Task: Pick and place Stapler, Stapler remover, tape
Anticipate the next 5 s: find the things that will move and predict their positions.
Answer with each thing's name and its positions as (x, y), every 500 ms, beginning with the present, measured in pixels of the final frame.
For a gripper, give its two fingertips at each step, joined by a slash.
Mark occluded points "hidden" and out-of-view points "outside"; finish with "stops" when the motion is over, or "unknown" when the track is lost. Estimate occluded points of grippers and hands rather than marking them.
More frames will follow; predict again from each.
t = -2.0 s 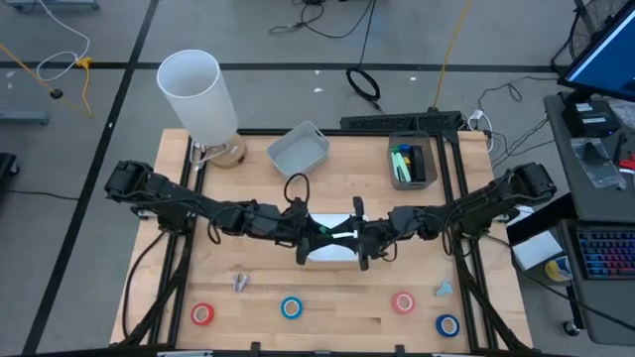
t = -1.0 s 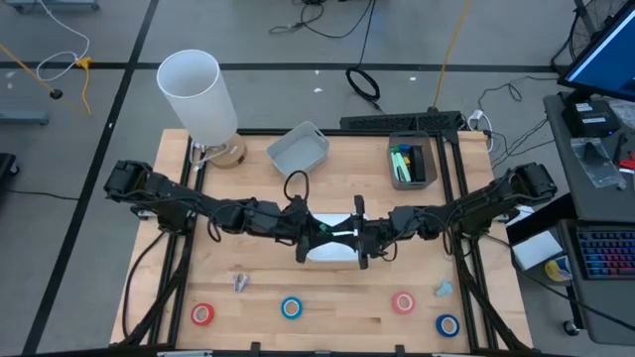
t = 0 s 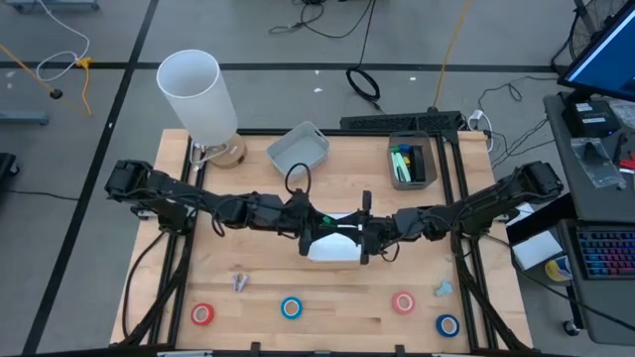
mint green stapler with green tip: (340, 224) (341, 223) (342, 224) (346, 222) (362, 200) (385, 172) (391, 168) (398, 164) stops
robot's left gripper: (336, 217)/(338, 226) (336, 217)/(338, 226) (335, 218)/(337, 227) (333, 219)/(335, 228) (332, 219)/(335, 229) (330, 223)/(332, 233) (330, 222)/(332, 231) (330, 221)/(333, 231) (330, 222)/(333, 231) (330, 222)/(333, 231) (320, 214)/(324, 222)
robot's right gripper: (332, 231)/(332, 227) (332, 229)/(333, 225) (333, 226)/(333, 223) (336, 221)/(337, 218) (352, 195)/(354, 193) (383, 163)/(384, 161) (402, 148)/(404, 146) (401, 152)/(403, 150) (406, 153)/(409, 152) (405, 155)/(411, 151) (390, 158)/(394, 154)

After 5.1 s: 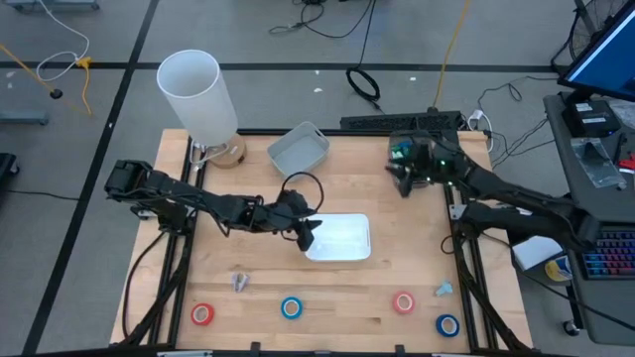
robot's left gripper: (318, 212)/(323, 221) (301, 237)/(305, 247) (259, 258)/(267, 265) (242, 270)/(251, 275) (236, 273)/(246, 277) (235, 268)/(245, 272) (230, 280)/(241, 282) (226, 276)/(237, 278) (226, 275)/(237, 277) (225, 272)/(235, 274) (229, 272)/(231, 273)
robot's right gripper: (385, 166)/(388, 161) (395, 229)/(391, 223) (403, 249)/(398, 242) (403, 251)/(398, 245) (403, 251)/(398, 245) (400, 248)/(394, 241) stops

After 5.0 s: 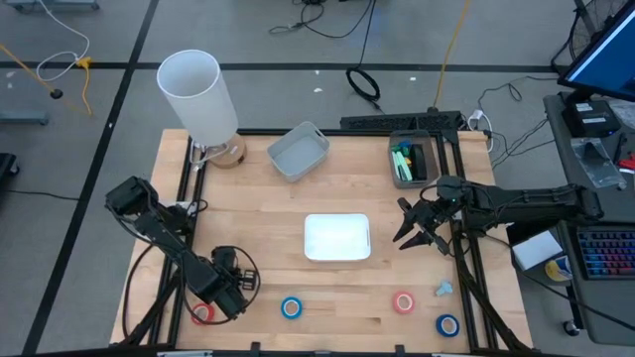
pale lavender staple remover: hidden hidden (278, 245) (308, 227) hidden hidden hidden hidden hidden hidden (337, 237)
robot's left gripper: (229, 272)/(231, 273) (233, 269)/(235, 269) (276, 237)/(277, 238) (309, 211)/(310, 212) (328, 221)/(330, 223) (335, 224)/(336, 226) (334, 227)/(335, 229) (334, 231)/(336, 234) (336, 226)/(343, 236) (325, 231)/(330, 243) (302, 230)/(307, 242)
robot's right gripper: (400, 247)/(394, 241) (400, 247)/(394, 241) (399, 247)/(394, 241) (399, 247)/(394, 241) (399, 247)/(394, 241) (401, 249)/(396, 243) (401, 250)/(396, 244) (401, 250)/(396, 244) (401, 249)/(395, 243) (413, 272)/(406, 265) (413, 270)/(409, 262)

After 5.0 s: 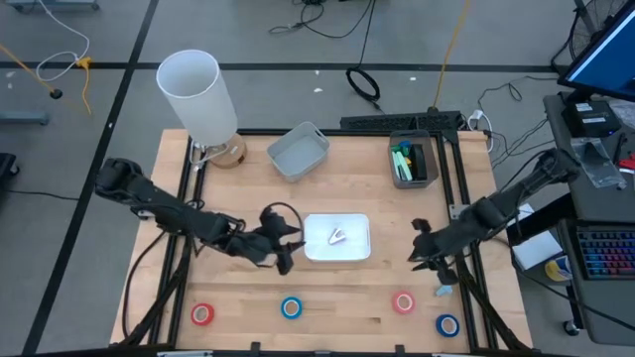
light blue staple remover: (444, 289) (444, 289) (444, 289) (444, 289) (444, 289) (444, 289) hidden hidden (395, 265) (370, 248) (344, 232)
robot's left gripper: (302, 230)/(307, 242) (289, 227)/(293, 238) (288, 230)/(292, 241) (287, 230)/(292, 241) (287, 235)/(290, 246) (287, 235)/(291, 246) (287, 234)/(291, 246) (287, 234)/(291, 246) (287, 234)/(291, 246) (288, 234)/(291, 246) (291, 229)/(293, 242)
robot's right gripper: (413, 270)/(409, 262) (445, 270)/(445, 263) (448, 280)/(448, 272) (445, 280)/(444, 273) (447, 286)/(447, 279) (450, 286)/(450, 281) (452, 286)/(452, 285) (433, 283)/(433, 283) (413, 276)/(413, 276) (376, 251)/(376, 251) (346, 233)/(346, 233)

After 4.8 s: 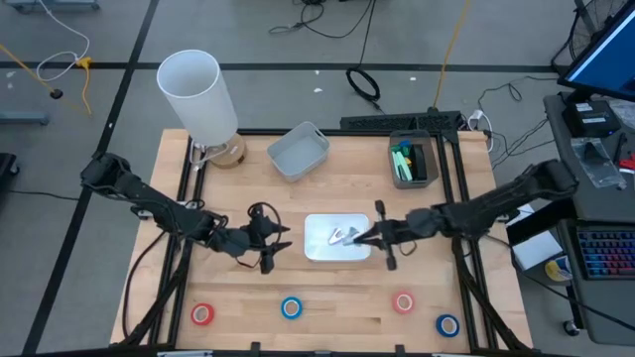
light blue staple remover: (350, 236) (333, 226) (321, 221) (325, 235) (325, 242) (324, 243) (324, 243) (324, 243) (324, 243) (324, 243) hidden
robot's left gripper: (291, 230)/(294, 242) (285, 229)/(287, 241) (274, 227)/(273, 240) (274, 219)/(273, 232) (275, 215)/(273, 225) (273, 212)/(275, 221) (273, 202)/(276, 210) (271, 207)/(275, 214) (269, 207)/(273, 216) (263, 209)/(267, 218) (256, 223)/(260, 230)
robot's right gripper: (355, 241)/(355, 241) (336, 230)/(336, 230) (322, 226)/(322, 226) (325, 231)/(325, 230) (326, 229)/(326, 225) (364, 189)/(366, 186) (350, 194)/(351, 192) (350, 198)/(350, 197) (362, 195)/(362, 194) (376, 200)/(376, 199) (375, 216)/(375, 215)

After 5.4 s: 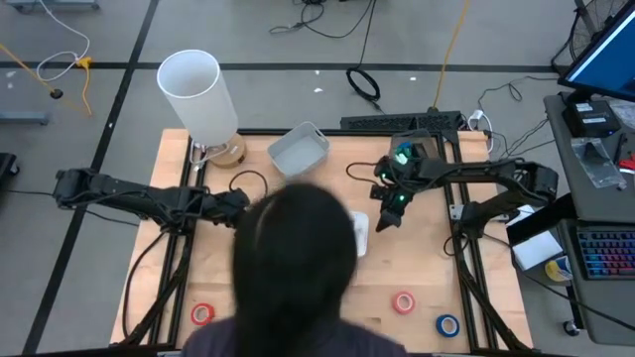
red tape roll: (202, 313) (202, 313) (202, 313) (202, 313) (202, 313) (204, 312) (207, 311) (213, 310) (226, 305) (256, 284) (274, 249)
robot's left gripper: (255, 217)/(259, 225) (255, 214)/(256, 225) (244, 261)/(240, 272) (211, 296)/(207, 308) (203, 301)/(202, 313) (207, 296)/(204, 309) (212, 300)/(211, 307) (216, 302)/(215, 308) (228, 303)/(228, 305) (260, 279)/(260, 281) (282, 233)/(282, 235)
robot's right gripper: (376, 230)/(376, 230) (379, 247)/(379, 246) (384, 262)/(384, 261) (378, 259)/(377, 258) (377, 258)/(377, 257) (373, 259)/(373, 257) (373, 259)/(373, 257) (373, 259)/(373, 257) (373, 259)/(373, 257) (369, 250)/(369, 249) (386, 232)/(386, 231)

